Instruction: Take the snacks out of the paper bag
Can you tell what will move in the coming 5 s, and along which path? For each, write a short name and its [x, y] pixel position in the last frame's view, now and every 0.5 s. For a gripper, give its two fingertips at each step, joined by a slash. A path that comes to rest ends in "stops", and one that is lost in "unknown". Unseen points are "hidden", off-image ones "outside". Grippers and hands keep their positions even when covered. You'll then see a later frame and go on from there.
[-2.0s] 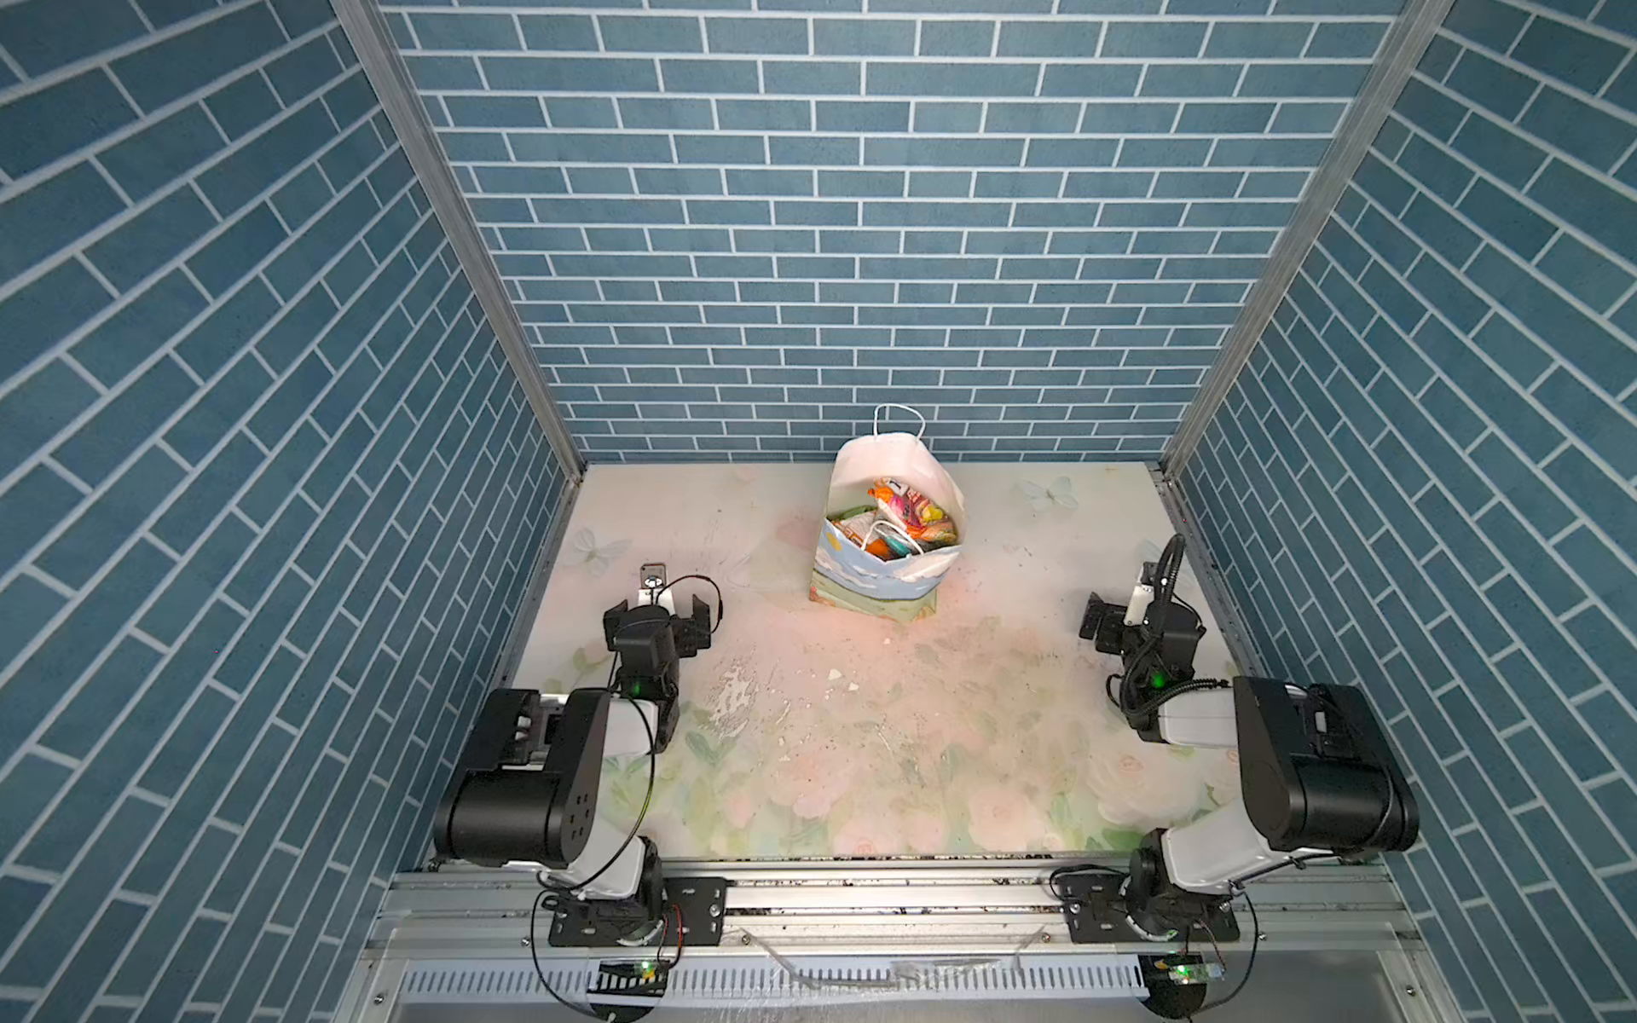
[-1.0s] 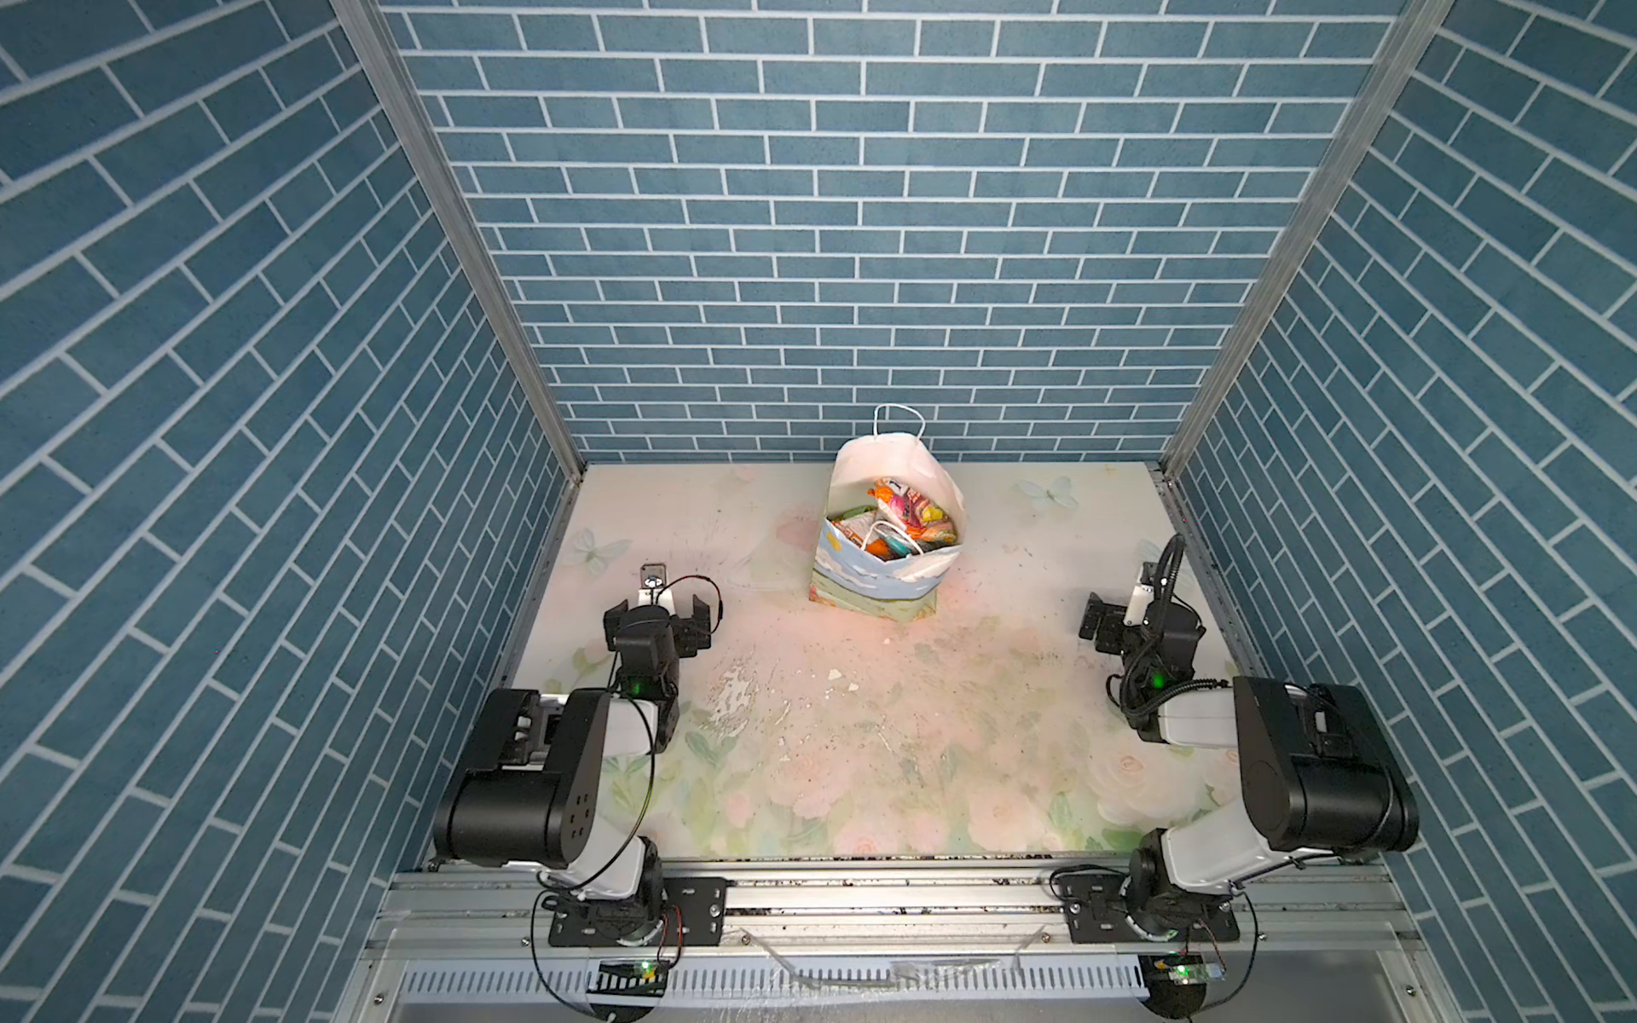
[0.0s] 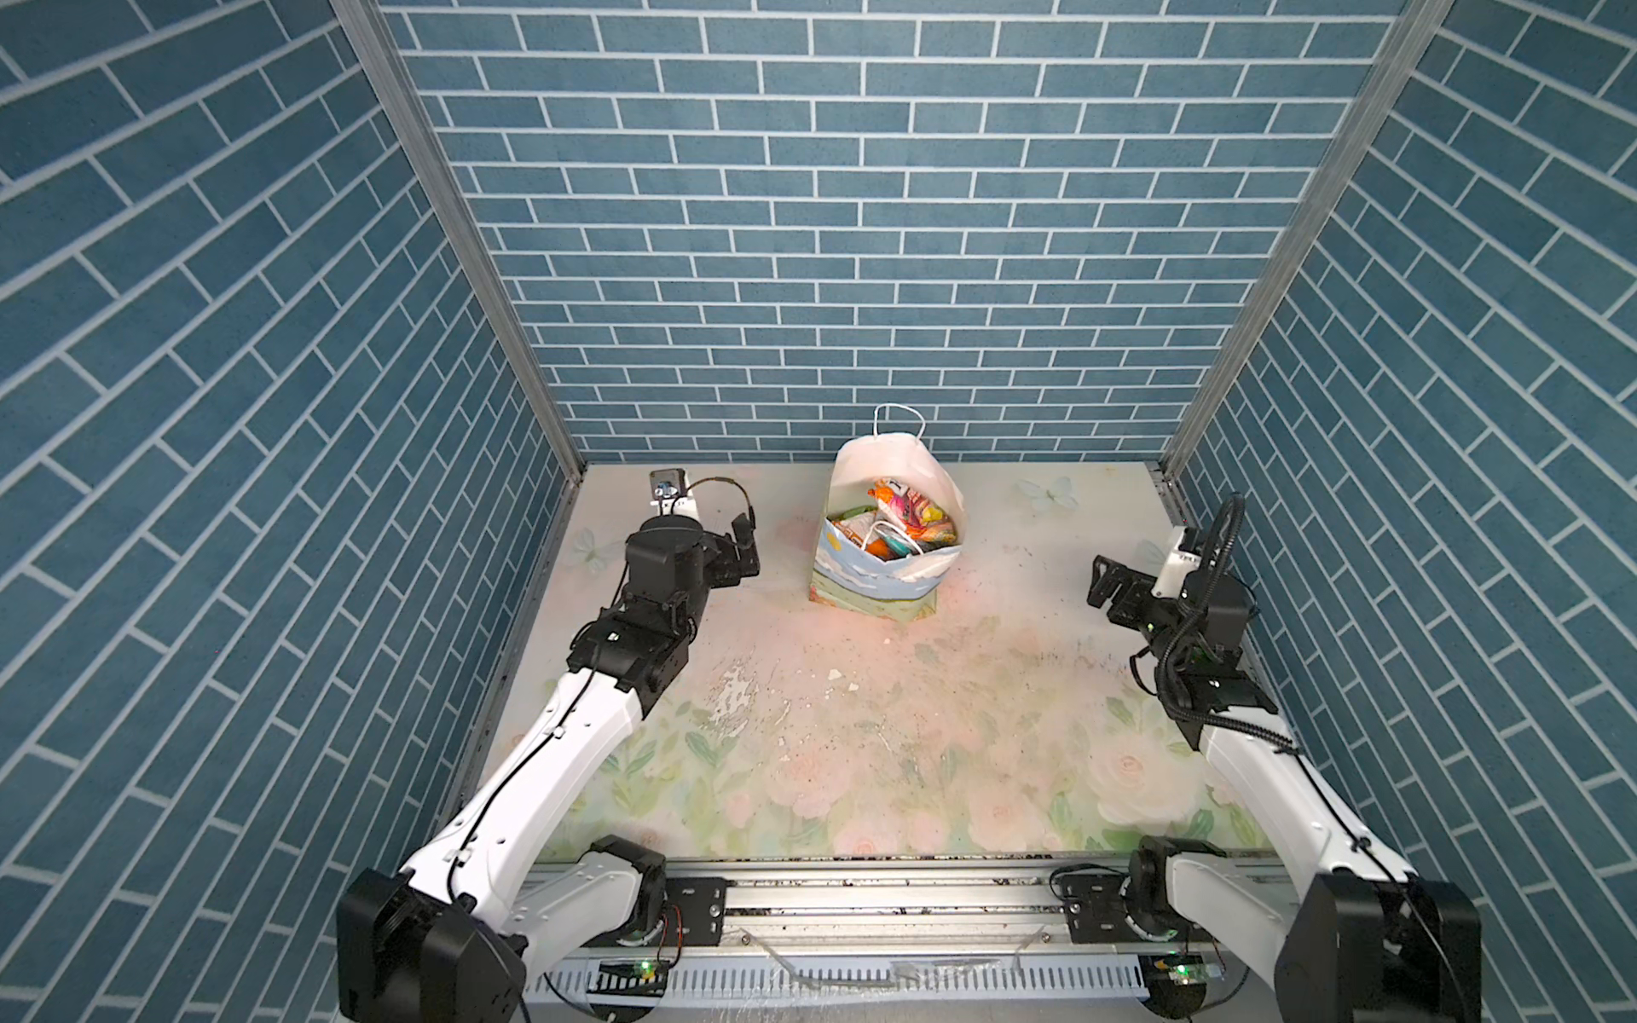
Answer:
pastel paper bag: [885, 532] [885, 532] [885, 532] [885, 532] [885, 530] [883, 527] [823, 529] [711, 546] [699, 562] [715, 558] [749, 560]
orange Fox's candy packet: [911, 511] [911, 511] [911, 511] [911, 511] [911, 511] [911, 509] [854, 514] [737, 536] [746, 551] [770, 555] [802, 557]
teal snack packet: [895, 537] [895, 537] [895, 537] [895, 537] [895, 535] [893, 532] [834, 534] [719, 561] hidden hidden hidden
robot's left gripper: [671, 528]/[744, 520] [775, 497]/[843, 506] [801, 472]/[860, 480] [826, 476]/[855, 480] [837, 484]/[839, 484] [828, 480]/[830, 480] [765, 473]/[766, 473] [666, 459]/[668, 458] [727, 478]/[729, 478] [745, 483]/[747, 484] [774, 484]/[776, 484]
robot's right gripper: [1098, 560]/[1157, 580] [1079, 629]/[1131, 651] [1077, 641]/[1124, 661] [1081, 647]/[1130, 667] [1076, 670]/[1122, 694] [1076, 670]/[1121, 695] [1070, 669]/[1113, 693] [1052, 644]/[1092, 664] [994, 630]/[1030, 641] [918, 618]/[955, 619] [870, 596]/[901, 593]

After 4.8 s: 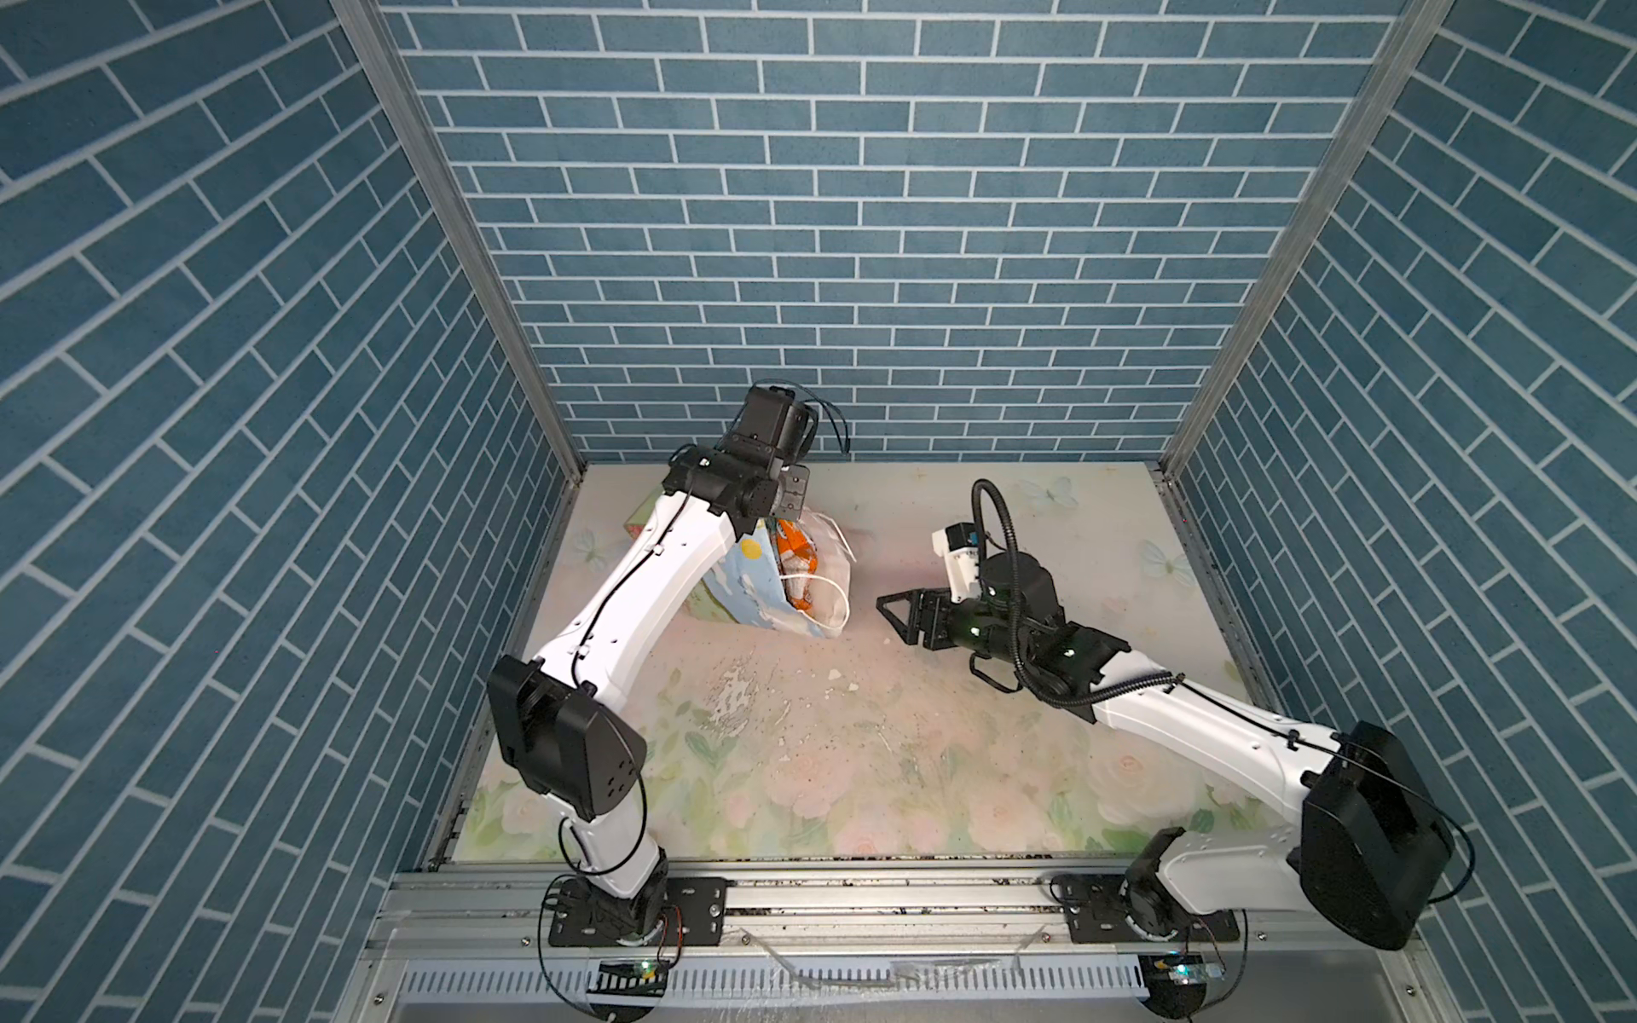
pastel paper bag: [744, 558] [760, 565] [765, 570] [775, 568] [785, 573] [792, 576] [799, 579] [803, 582] [807, 583] [823, 585] [839, 588]
orange Fox's candy packet: [798, 555] [811, 560] [816, 563] [826, 563] [834, 565] [838, 571] [842, 577] [846, 583] [851, 586] [864, 592] [875, 593]
robot's left gripper: [767, 482]/[769, 482] [788, 488]/[790, 489] [797, 493]/[798, 494] [806, 490]/[808, 491] [818, 494]/[820, 494] [823, 500]/[825, 501] [829, 503]/[831, 503] [830, 503]/[831, 503] [832, 497]/[834, 498] [835, 477]/[837, 477] [830, 480]/[832, 481]
robot's right gripper: [878, 604]/[911, 602] [860, 597]/[888, 594] [840, 591]/[868, 587] [828, 595]/[854, 590] [832, 588]/[860, 585] [832, 585]/[860, 582] [832, 587]/[857, 586] [843, 585]/[850, 584] [849, 582]/[853, 582] [859, 575]/[861, 574] [869, 571]/[871, 571]

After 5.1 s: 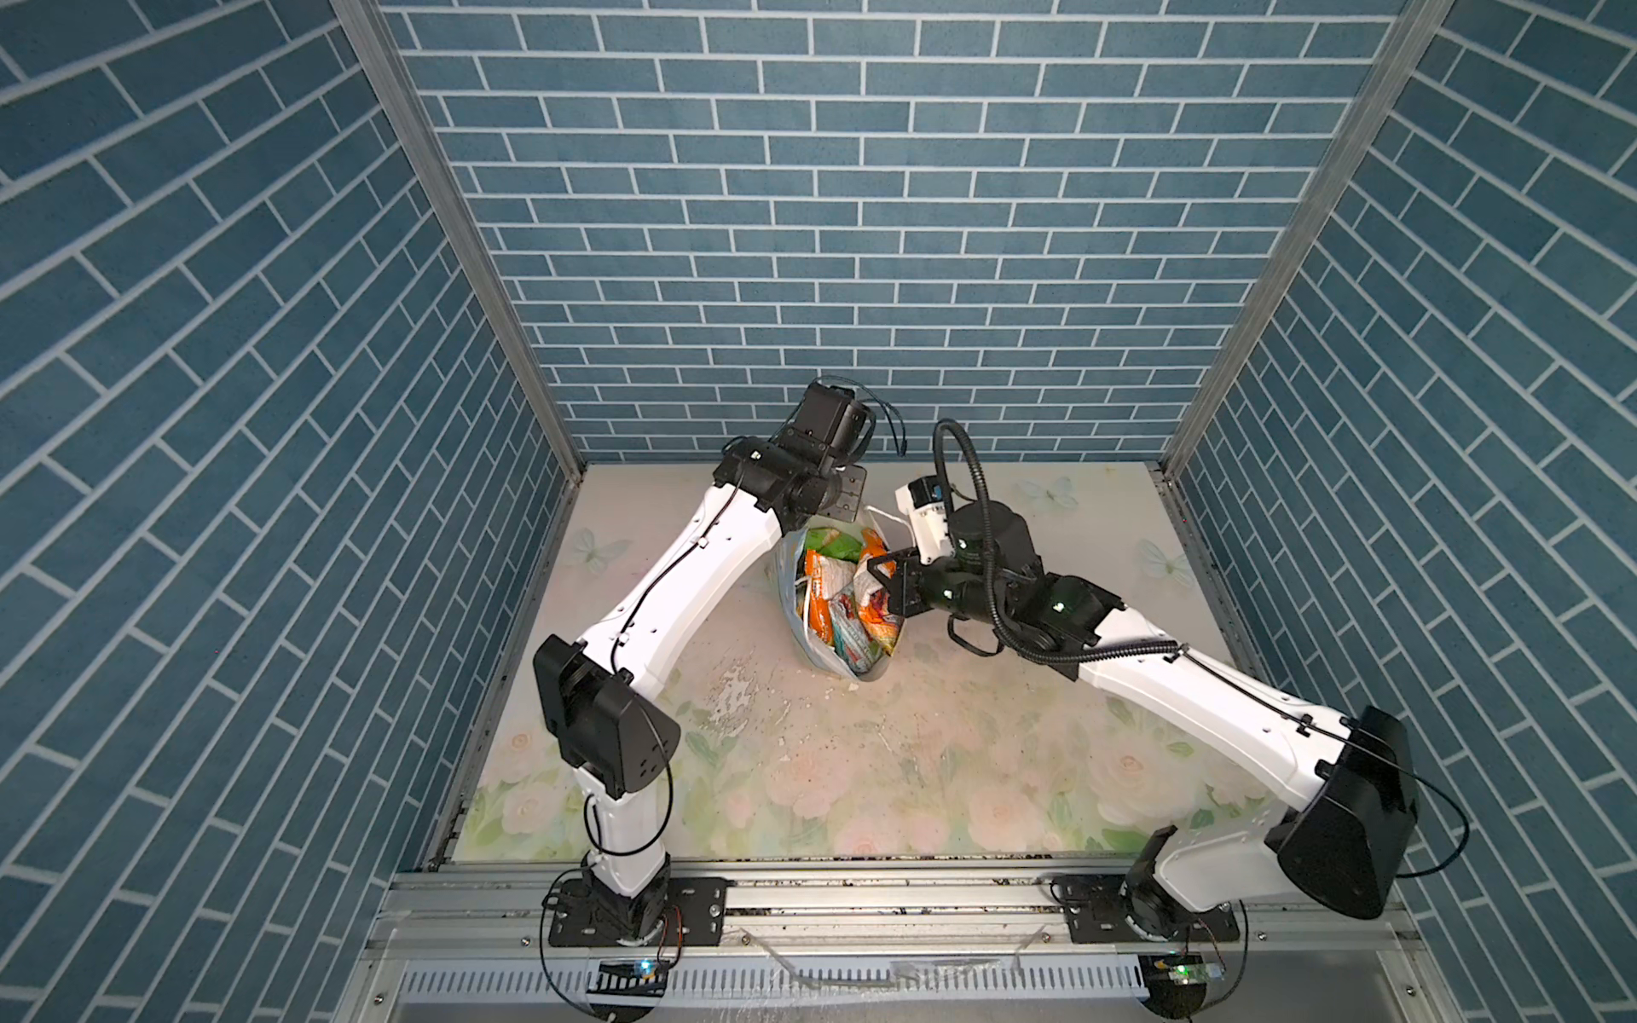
orange Fox's candy packet: [877, 593] [885, 593] [889, 589] [888, 586] [885, 567] [877, 521] [893, 483] [957, 471] [1030, 476] [1117, 510] [1132, 537]
teal snack packet: [852, 634] [861, 613] [866, 600] [866, 598] [871, 596] [880, 590] stops
robot's left gripper: [826, 483]/[830, 484] [780, 469]/[849, 487] [767, 463]/[840, 477] [744, 480]/[820, 487] [735, 498]/[812, 504] [727, 510]/[804, 515] [723, 499]/[801, 506] [725, 484]/[804, 498] [687, 485]/[773, 496] [708, 474]/[791, 486] [715, 472]/[797, 486]
robot's right gripper: [866, 566]/[868, 565] [854, 546]/[864, 543] [858, 529]/[883, 520] [862, 536]/[889, 525] [866, 538]/[870, 536] [868, 503]/[869, 502] [879, 438]/[880, 438] [949, 410]/[950, 409] [1072, 414]/[1074, 414] [1145, 455]/[1147, 455] [1153, 473]/[1154, 473]

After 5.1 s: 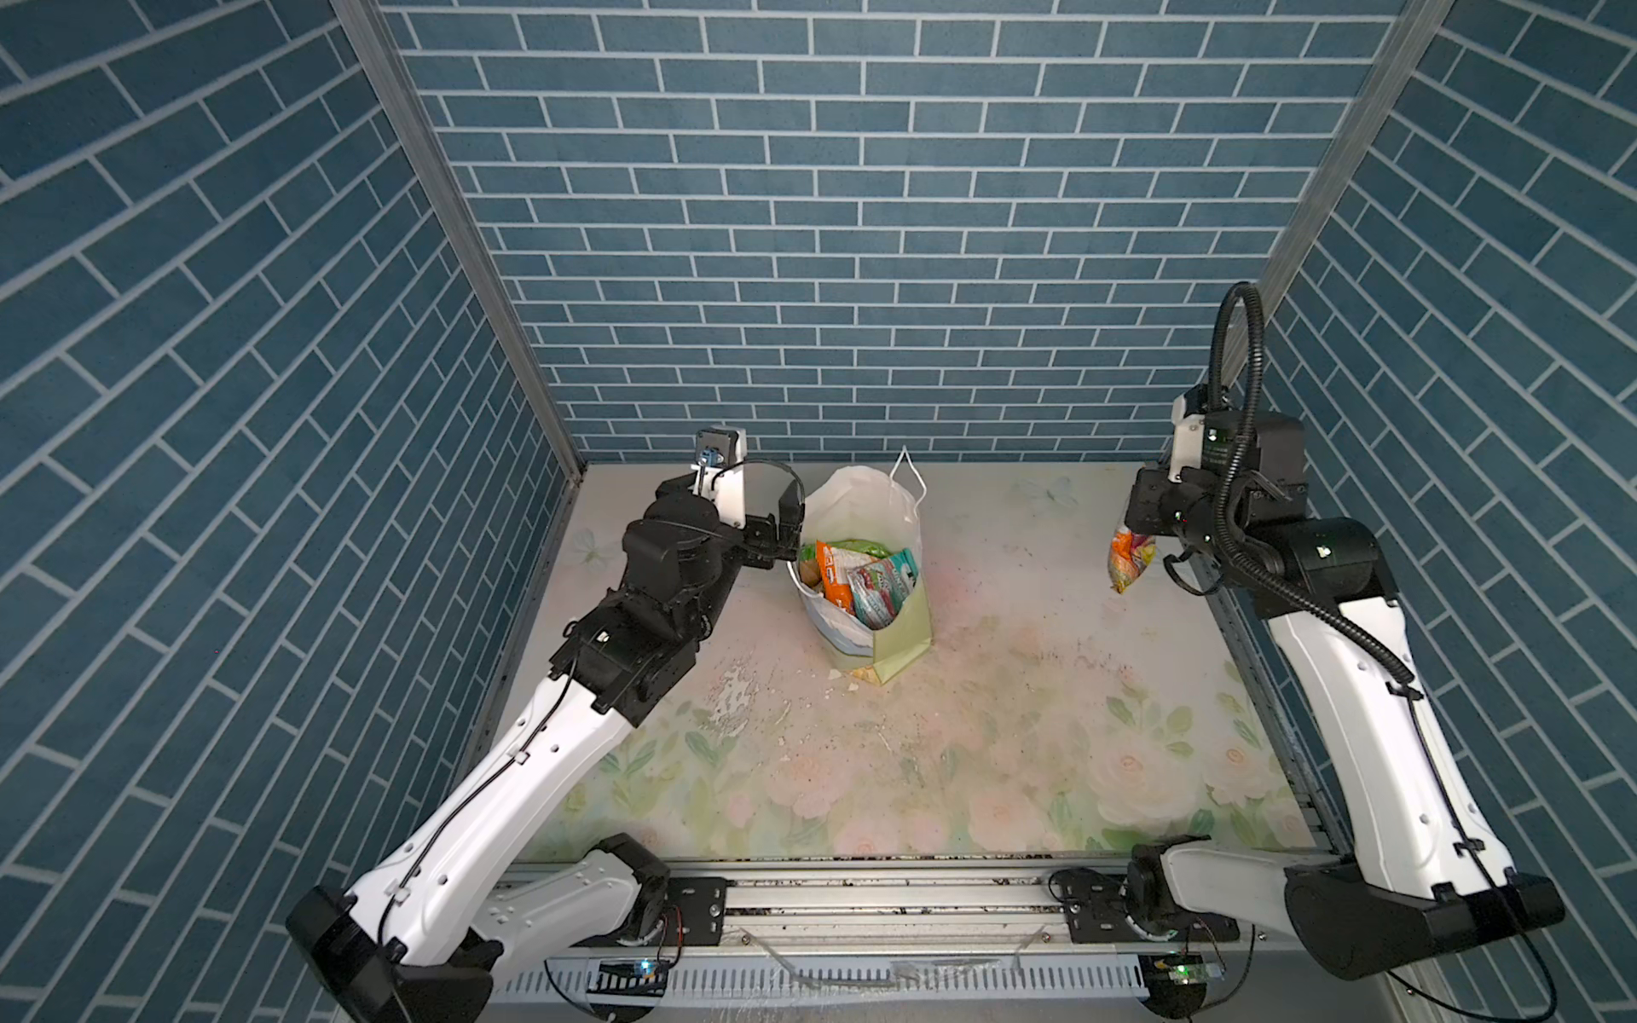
pastel paper bag: [859, 578] [859, 578] [859, 578] [859, 578] [861, 578] [865, 578] [866, 576] [865, 575] [854, 575] [793, 529] [788, 522]
orange Fox's candy packet: [1133, 542] [1071, 579] [1031, 593] stops
teal snack packet: [885, 586] [885, 586] [885, 586] [885, 586] [885, 586] [885, 585] [885, 584] [882, 583] [870, 583] [808, 552] hidden
robot's left gripper: [712, 472]/[795, 485] [716, 478]/[798, 492] [698, 491]/[782, 498] [710, 472]/[795, 472] [759, 543]/[833, 537] [770, 580]/[834, 570] [791, 575]/[818, 570] [807, 570]/[810, 570] [781, 559]/[783, 558] [726, 488]/[728, 488] [750, 465]/[752, 466]
robot's right gripper: [1145, 481]/[1147, 482] [1087, 526]/[1088, 526] [1046, 533]/[1091, 537] [1063, 499]/[1110, 508] [1040, 518]/[1081, 528] [1038, 532]/[1077, 542] [1039, 540]/[1077, 550] [1047, 544]/[1087, 554] [1050, 554]/[1091, 563] [1055, 561]/[1095, 571] [1059, 590]/[1095, 605]

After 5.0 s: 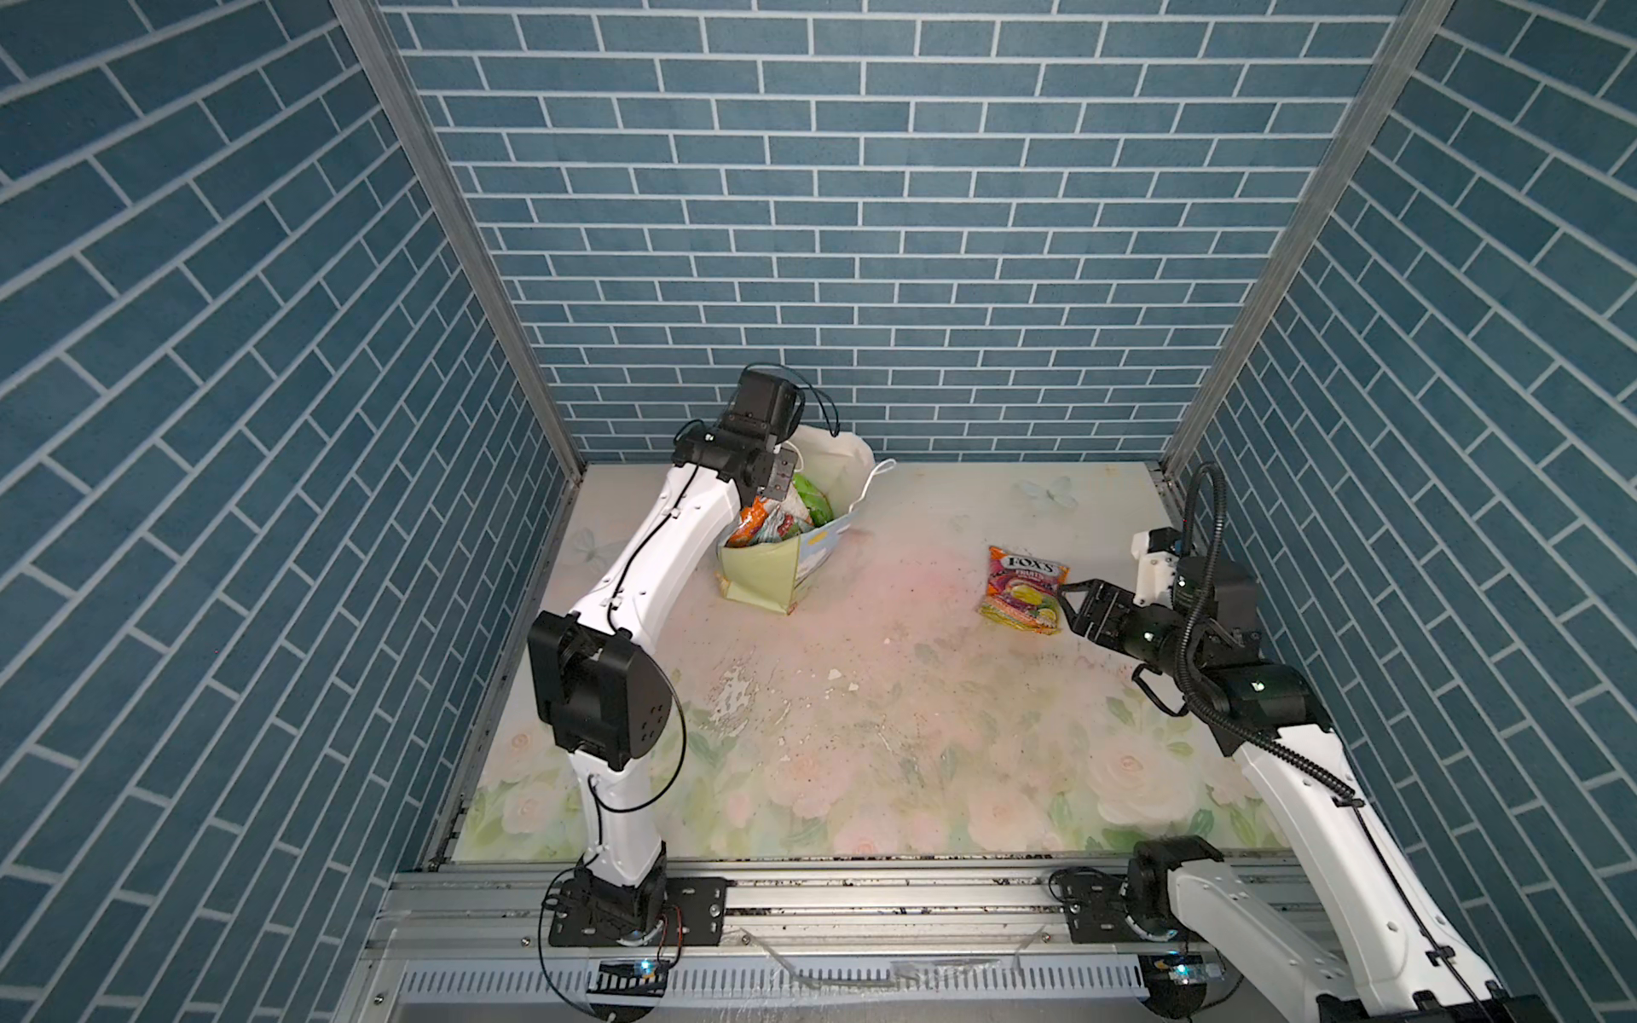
pastel paper bag: [788, 522] [783, 519] [773, 535] [764, 552] [754, 568] [747, 593] [742, 611] [744, 611] stops
teal snack packet: hidden hidden hidden hidden [770, 586] [767, 609] [765, 627] stops
robot's left gripper: [750, 465]/[752, 466] [741, 462]/[743, 462] [671, 438]/[673, 439] [709, 457]/[712, 458] [768, 490]/[770, 491] [760, 533]/[762, 534] [766, 534]/[768, 534] [768, 535]/[771, 536] [769, 536]/[771, 536] [776, 538]/[778, 538] [787, 541]/[789, 541]
robot's right gripper: [1059, 590]/[1095, 605] [1057, 605]/[1090, 623] [1054, 601]/[1087, 621] [1052, 605]/[1085, 625] [976, 602]/[1006, 614] [922, 583]/[953, 590] [866, 601]/[899, 603] [820, 620]/[853, 617] [793, 632]/[820, 629] [782, 633]/[807, 631] [780, 643]/[806, 642]

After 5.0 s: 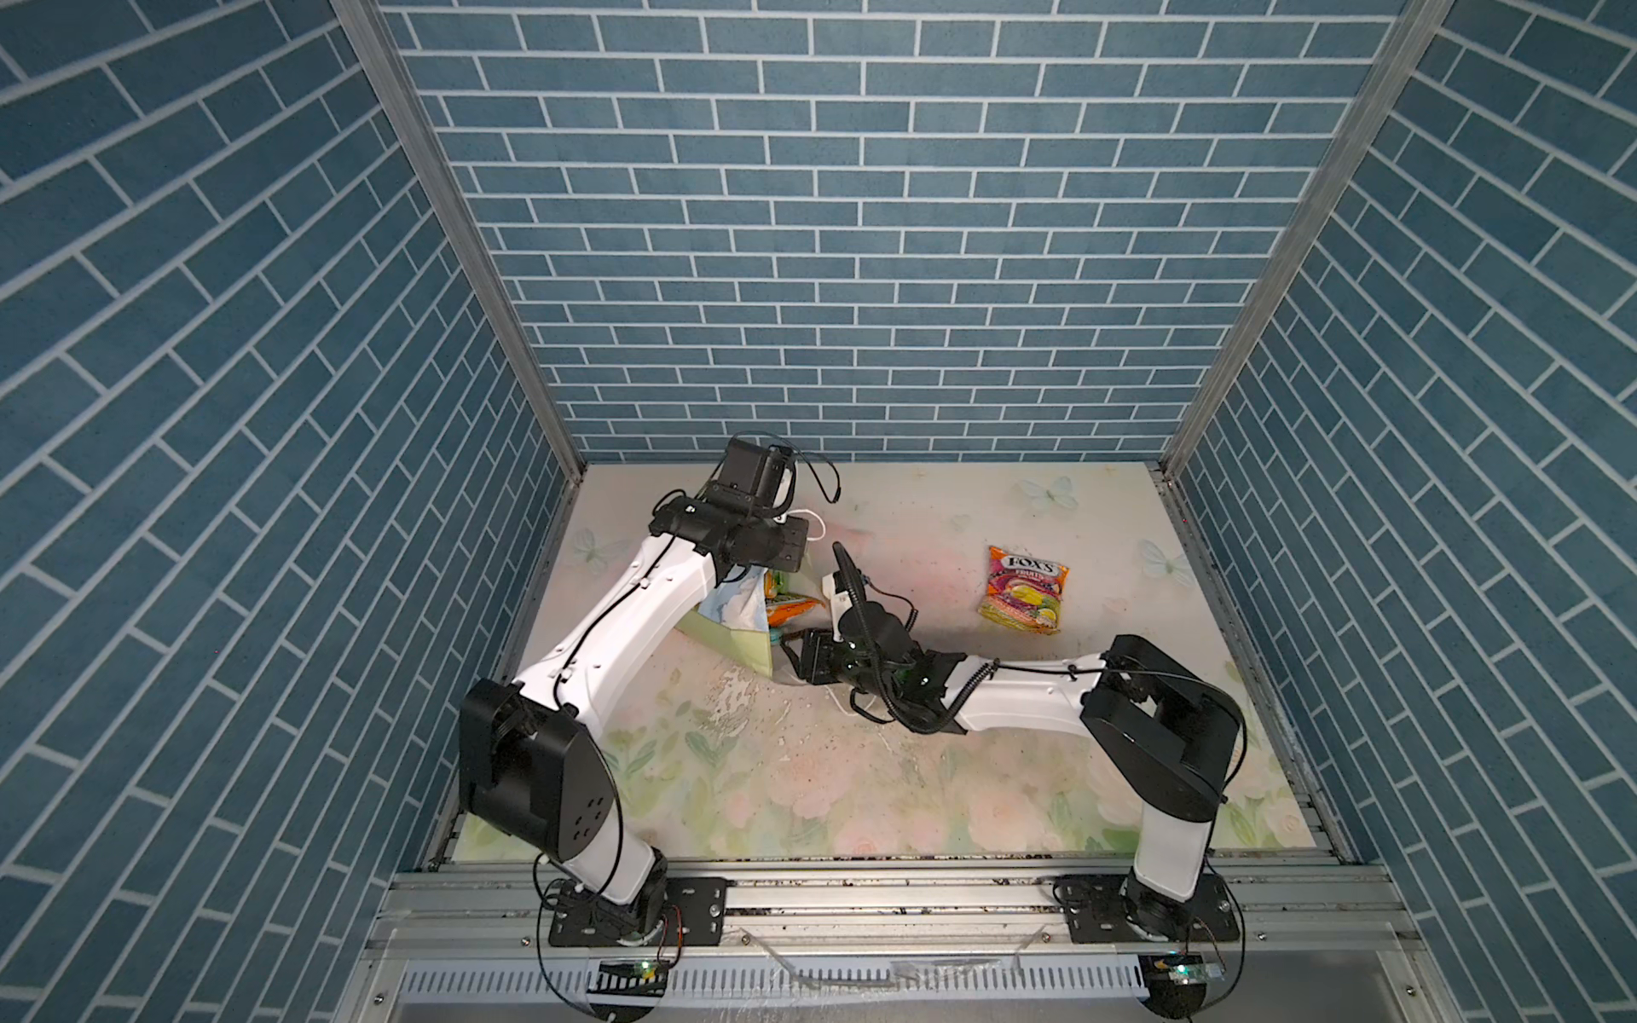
teal snack packet: [775, 634] [778, 634] [778, 634] [778, 635] [783, 637] [785, 637] [788, 637] [793, 637] [801, 638] [813, 638] [849, 627]
robot's right gripper: [780, 642]/[805, 641] [771, 645]/[798, 644] [761, 640]/[785, 640] [778, 641]/[779, 641] [790, 641]/[792, 641] [794, 639]/[796, 638] [795, 639]/[796, 639] [805, 635]/[806, 635] [816, 625]/[817, 625] [832, 611]/[833, 611] [878, 588]/[879, 588]

